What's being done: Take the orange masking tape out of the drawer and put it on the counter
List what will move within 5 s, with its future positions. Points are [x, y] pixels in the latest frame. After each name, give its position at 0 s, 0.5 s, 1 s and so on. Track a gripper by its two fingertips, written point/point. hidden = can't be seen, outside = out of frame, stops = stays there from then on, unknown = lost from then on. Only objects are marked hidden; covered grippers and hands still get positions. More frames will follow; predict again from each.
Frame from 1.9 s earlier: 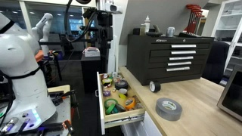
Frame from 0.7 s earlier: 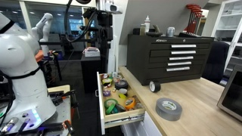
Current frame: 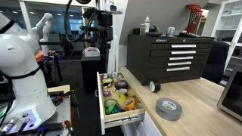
gripper: [109, 49]/[104, 47] [107, 57]/[102, 55] [110, 65]/[104, 63] [110, 67]/[104, 64] [112, 68]/[105, 66] [115, 70]/[108, 69] [122, 75]/[114, 74] [123, 79]/[115, 78] [123, 82]/[115, 80] [121, 91]/[114, 89] [120, 96]/[112, 94]

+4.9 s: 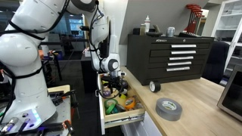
orange masking tape roll: [130, 103] [130, 103] [130, 103] [130, 103] [130, 103] [131, 104] [131, 102] [129, 96] [128, 88] [132, 83] [139, 83]
gripper: [120, 96]/[112, 93] [122, 98]/[114, 96] [125, 99]/[117, 97] [129, 102]/[121, 100] [129, 105]/[124, 103] [128, 105]/[126, 104] [128, 103]/[126, 103] [125, 95]/[124, 95] [124, 86]/[122, 85] [129, 81]/[127, 81] [136, 82]/[135, 82]

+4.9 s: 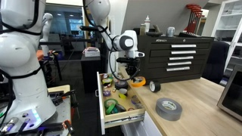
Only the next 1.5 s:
orange masking tape roll: [138, 82] [143, 87] [147, 93] [149, 95]
gripper: [134, 81]/[133, 81] [141, 86]/[139, 86] [145, 92]/[143, 91] [148, 92]/[144, 91]

